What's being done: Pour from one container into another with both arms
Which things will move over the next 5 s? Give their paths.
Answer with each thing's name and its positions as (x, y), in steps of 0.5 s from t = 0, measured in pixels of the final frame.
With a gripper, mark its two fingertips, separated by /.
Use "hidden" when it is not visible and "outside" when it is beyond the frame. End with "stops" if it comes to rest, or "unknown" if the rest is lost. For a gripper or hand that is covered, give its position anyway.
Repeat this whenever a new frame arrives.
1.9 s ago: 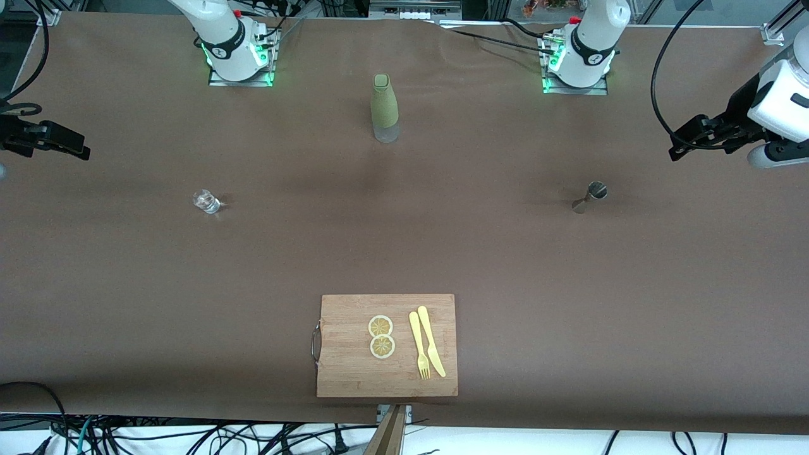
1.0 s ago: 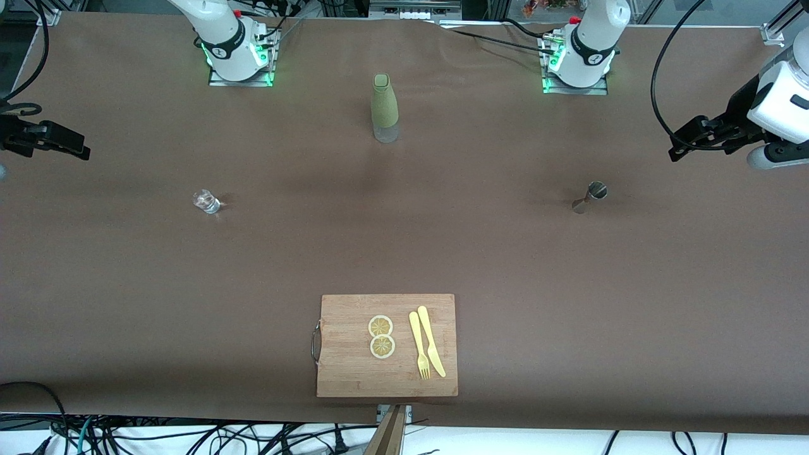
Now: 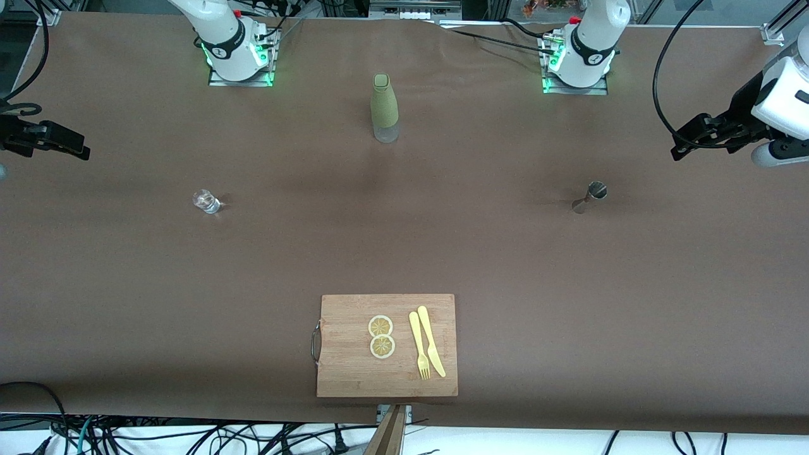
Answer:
robot's left gripper: (675, 155)/(724, 148) (672, 154)/(722, 148) (683, 152)/(734, 151) (690, 150)/(742, 153) (694, 147)/(746, 156) (705, 155)/(750, 173) (693, 180)/(723, 209) (680, 195)/(690, 229) (648, 201)/(647, 235) (613, 198)/(607, 228) (594, 193)/(585, 219)
robot's right gripper: (33, 152)/(85, 155) (32, 152)/(85, 155) (31, 152)/(84, 155) (28, 152)/(80, 155) (29, 153)/(81, 156) (42, 159)/(93, 161) (60, 161)/(107, 156) (89, 186)/(122, 162) (139, 199)/(155, 167) (173, 199)/(182, 165) (184, 210)/(192, 177)

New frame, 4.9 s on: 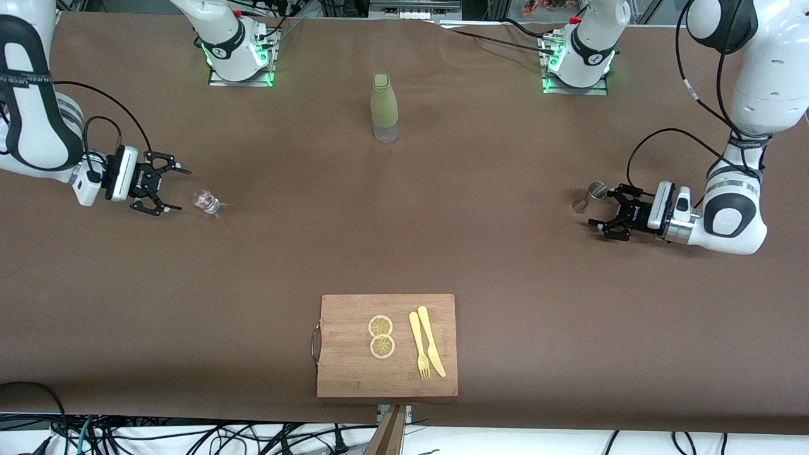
metal jigger: (589, 197) (589, 197) (588, 197) (588, 197) (591, 198) (593, 198) (572, 203) (534, 212) (472, 215) (409, 217) (368, 209)
robot's left gripper: (597, 193)/(588, 221) (586, 195)/(580, 211) (584, 196)/(580, 205) (583, 195)/(581, 202) (585, 195)/(582, 201) (589, 196)/(586, 203) (580, 198)/(578, 205) (531, 211)/(528, 218) (465, 219)/(463, 227) (410, 216)/(409, 224) (374, 206)/(375, 214)
robot's right gripper: (181, 207)/(189, 174) (189, 216)/(199, 185) (196, 214)/(205, 183) (201, 210)/(209, 180) (205, 212)/(214, 182) (204, 218)/(215, 188) (206, 219)/(216, 190) (209, 220)/(219, 190) (216, 218)/(224, 194) (221, 215)/(226, 198) (222, 213)/(225, 204)

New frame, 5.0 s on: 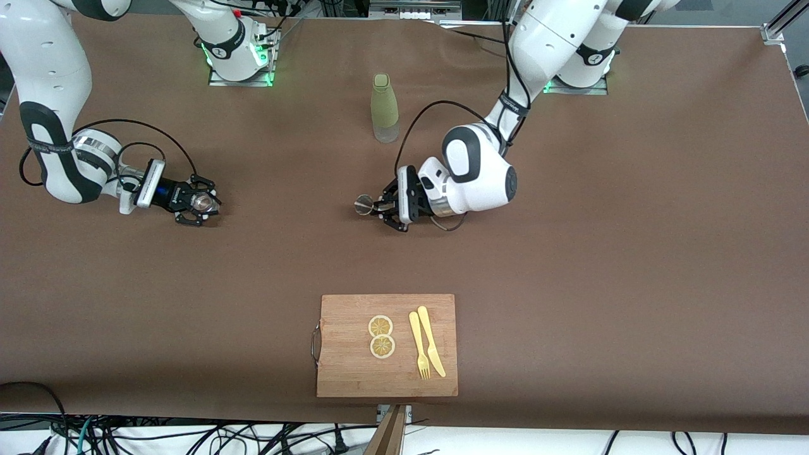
small clear glass cup: (205, 202) (211, 208) (223, 214) (244, 228) (262, 236) (276, 241) (265, 239) (265, 237) (279, 236) (286, 234) (289, 231)
metal jigger: (365, 209) (356, 211) (353, 213) (351, 212) (346, 209) (341, 207) (343, 210) (340, 212) (328, 213) (324, 215) (324, 222)
robot's left gripper: (373, 206)/(373, 214) (360, 207)/(361, 215) (359, 211)/(360, 219) (359, 211)/(360, 219) (351, 203)/(352, 211) (348, 203)/(350, 211) (350, 204)/(352, 212) (348, 206)/(350, 213) (331, 203)/(334, 210) (333, 208)/(336, 215) (332, 214)/(335, 221)
robot's right gripper: (222, 213)/(225, 204) (227, 215)/(230, 205) (244, 221)/(246, 211) (264, 235)/(266, 225) (287, 248)/(289, 237) (299, 250)/(301, 240) (283, 249)/(286, 237) (285, 247)/(288, 236) (304, 244)/(306, 232) stops

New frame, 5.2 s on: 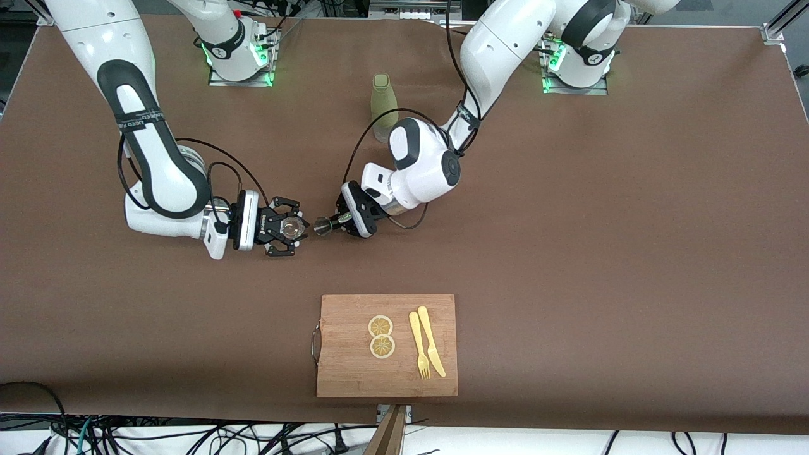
small clear glass cup: (292, 229) (293, 228) (296, 224) (297, 225) (299, 225) (299, 225) (302, 225) (305, 225) stops

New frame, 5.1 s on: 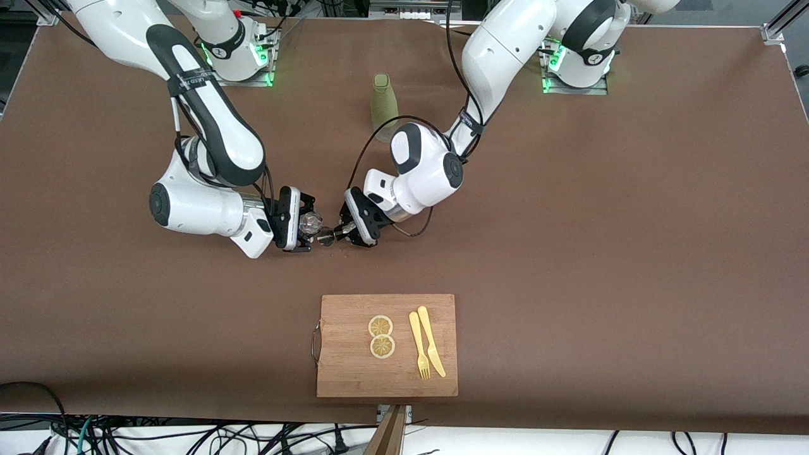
small clear glass cup: (310, 224) (308, 224) (303, 226) (283, 227) (250, 224) (226, 216) (212, 207) (208, 206) (204, 207) (205, 211) (207, 216)
metal jigger: (326, 235) (328, 239) (338, 250) (364, 260) (413, 266) (473, 250) (540, 229) (569, 218) (581, 210) (589, 209) (590, 209)
robot's left gripper: (336, 230)/(339, 237) (337, 233)/(341, 240) (346, 245)/(349, 252) (365, 257)/(368, 265) (412, 261)/(413, 269) (470, 248)/(469, 256) (539, 226)/(535, 233) (580, 212)/(577, 218) (580, 208)/(576, 214) (584, 206)/(581, 212) (594, 203)/(583, 224)
robot's right gripper: (321, 231)/(322, 220) (320, 231)/(321, 220) (320, 233)/(321, 222) (304, 235)/(304, 224) (273, 233)/(273, 221) (248, 224)/(249, 213) (235, 214)/(236, 204) (222, 212)/(223, 201) (223, 217)/(226, 206) (225, 221)/(227, 210) (226, 227)/(229, 216)

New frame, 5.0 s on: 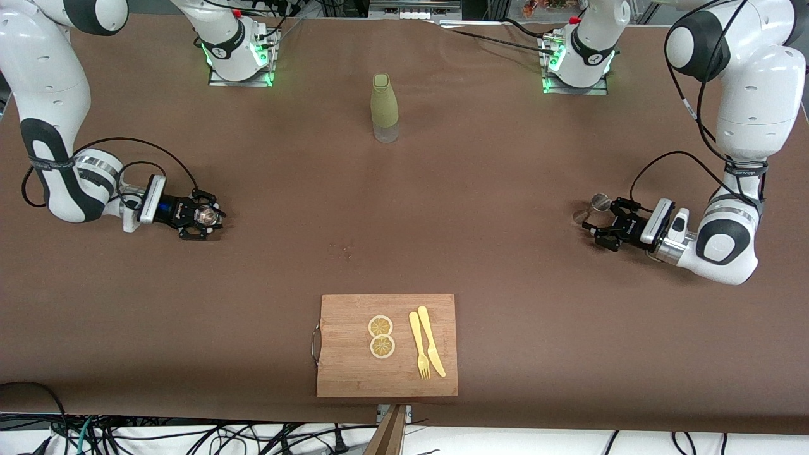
robot's left gripper: (593, 203)/(582, 223) (623, 216)/(612, 242) (682, 230)/(671, 258) (727, 212)/(716, 245) (746, 175)/(749, 220) (728, 139)/(760, 185) (700, 121)/(750, 149) (714, 122)/(768, 137) (725, 113)/(780, 115) (723, 111)/(778, 112) (720, 110)/(774, 111)
robot's right gripper: (226, 227)/(228, 215) (222, 234)/(228, 210) (210, 239)/(218, 208) (189, 229)/(196, 198) (148, 229)/(155, 194) (125, 231)/(133, 192) (133, 225)/(153, 193) (148, 212)/(182, 199) (114, 192)/(160, 187) (40, 164)/(96, 164) (41, 154)/(96, 158)

